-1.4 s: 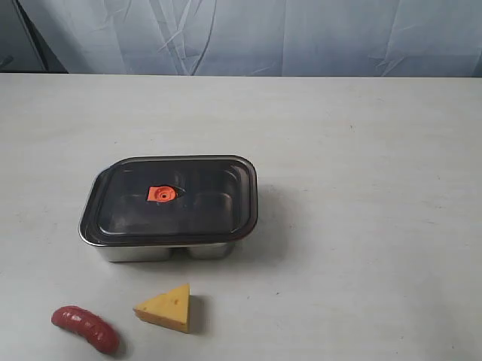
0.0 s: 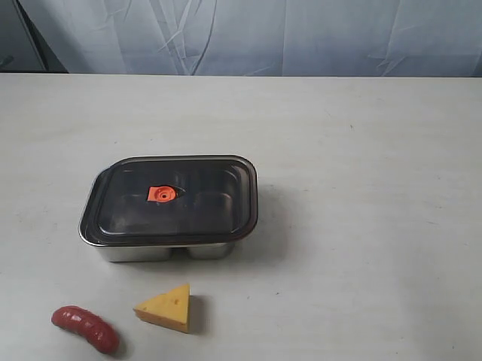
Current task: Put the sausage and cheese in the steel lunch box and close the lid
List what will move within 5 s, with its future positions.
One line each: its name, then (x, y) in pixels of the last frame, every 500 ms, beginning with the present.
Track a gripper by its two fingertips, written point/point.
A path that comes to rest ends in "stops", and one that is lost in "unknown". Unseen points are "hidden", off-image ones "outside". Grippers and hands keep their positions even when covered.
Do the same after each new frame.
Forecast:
tinted lid with orange valve: (170, 200) (169, 200) (168, 199) (166, 199) (165, 200) (165, 200) (165, 200) (165, 200) (165, 200) (163, 199) (159, 184)
robot's right gripper: outside outside (311, 129)/(321, 141) (246, 177)/(260, 194) (245, 175)/(260, 193) (252, 163)/(264, 182) (232, 180)/(246, 198) (233, 176)/(246, 193) (239, 182)/(245, 189) (237, 182)/(240, 185) (230, 159)/(231, 161)

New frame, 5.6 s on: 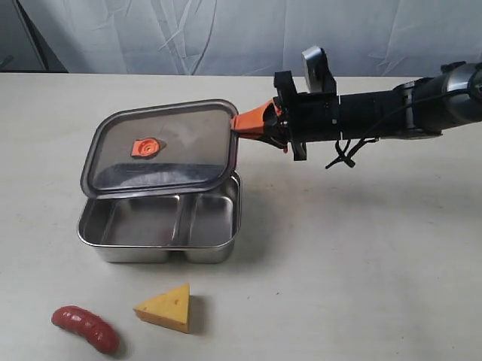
tinted lid with orange valve: (160, 149) (235, 29) (349, 65) (324, 184) (312, 230) (312, 244) (308, 240) (304, 243) stops
robot's right gripper: (232, 125)/(233, 128) (293, 3)/(295, 5) (369, 25)/(372, 22) (297, 210)/(297, 208) (281, 274)/(282, 273) (266, 320)/(280, 284) (270, 321)/(278, 282) (274, 339)/(280, 301) (185, 307)/(200, 267) (72, 325)/(91, 280) (63, 340)/(84, 295)

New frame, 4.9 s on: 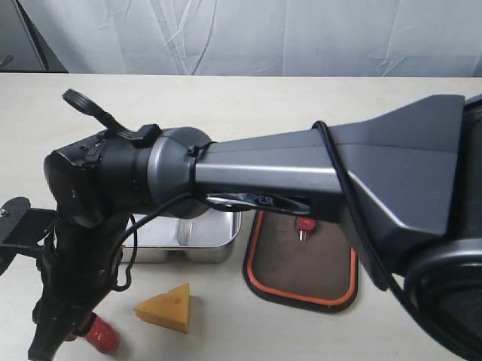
red sausage: (87, 327) (87, 327) (84, 328) (91, 241) hidden hidden hidden (151, 201) hidden hidden (151, 201)
yellow cheese wedge: (167, 309) (167, 309) (167, 309) (167, 309) (167, 309) (167, 309) (167, 309) (167, 309) (167, 309) (170, 315) (152, 265)
robot's right gripper: (60, 335)/(81, 290) (78, 353)/(97, 310) (84, 348)/(96, 320) (77, 260)/(89, 233) (124, 200)/(141, 180) (144, 223)/(159, 187) (134, 299)/(143, 254) (140, 326)/(147, 278) (148, 337)/(154, 292) (154, 336)/(158, 306) (127, 304)/(133, 271)

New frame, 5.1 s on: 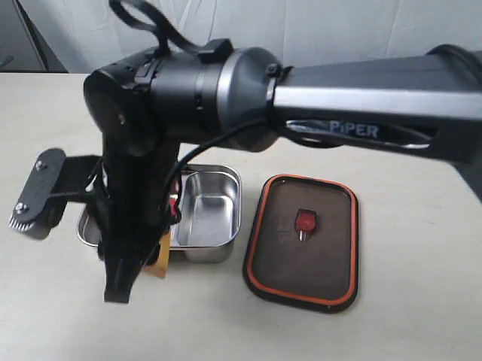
tinted lid with orange valve: (303, 241) (303, 241) (303, 241) (303, 241) (303, 241) (305, 243) (315, 252) (330, 218) (308, 146) (248, 157) (184, 178)
yellow cheese wedge: (148, 252) (199, 181) (212, 210) stops
robot's right gripper: (125, 274)/(132, 242) (176, 189)/(188, 167) (192, 214)/(212, 185) (306, 159)/(340, 151) (326, 218)/(362, 212) (333, 233)/(370, 228) (350, 235)/(359, 234) (361, 191)/(370, 189) (362, 109)/(371, 107) (291, 128)/(299, 125) (235, 132)/(243, 127)

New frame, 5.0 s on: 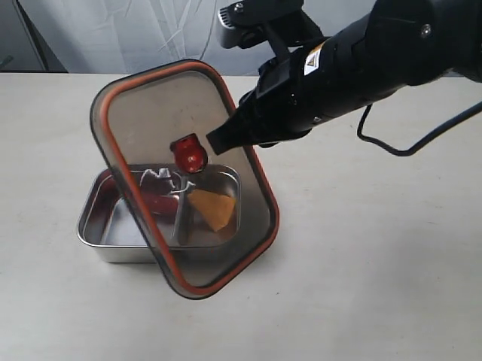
tinted lid with orange valve: (184, 178) (142, 211) (114, 226) (96, 215) (100, 188) (118, 151) (136, 114) (132, 135) (128, 156) (142, 166) (152, 176)
robot's left gripper: outside (45, 214)/(60, 206) (52, 209)/(67, 203) (51, 205)/(57, 203) (24, 145)/(35, 148) (15, 68)/(28, 81) (108, 98)/(112, 115) (123, 120)/(126, 135) (158, 150)/(160, 163) (181, 165)/(181, 177) (182, 178)/(182, 190)
robot's right gripper: (235, 132)/(243, 127) (198, 158)/(207, 153) (177, 170)/(186, 165) (166, 173)/(175, 168) (194, 99)/(235, 81) (304, 57)/(346, 45) (310, 79)/(352, 65) (312, 85)/(354, 70) (316, 94)/(356, 79) (323, 92)/(364, 76) (323, 94)/(365, 78)

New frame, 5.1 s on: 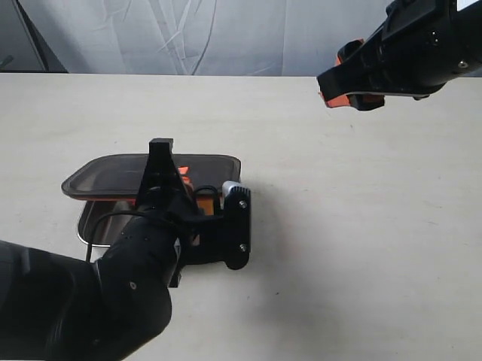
tinted lid with orange valve: (153, 178) (154, 182) (155, 189) (156, 197) stops
robot's left gripper: (183, 185)/(183, 196) (183, 196)/(184, 208) (181, 207)/(184, 227) (187, 210)/(192, 239) (178, 229)/(186, 259) (189, 148)/(190, 150) (124, 93)/(124, 94) (139, 105)/(140, 105) (162, 114)/(162, 114) (155, 138)/(156, 138) (150, 146)/(150, 146)
robot's right gripper: (324, 95)/(365, 79) (325, 98)/(366, 83) (325, 100)/(366, 84) (325, 99)/(367, 83) (325, 98)/(366, 82) (325, 97)/(366, 81) (334, 73)/(334, 73) (314, 93)/(315, 93) (315, 104)/(315, 104) stops

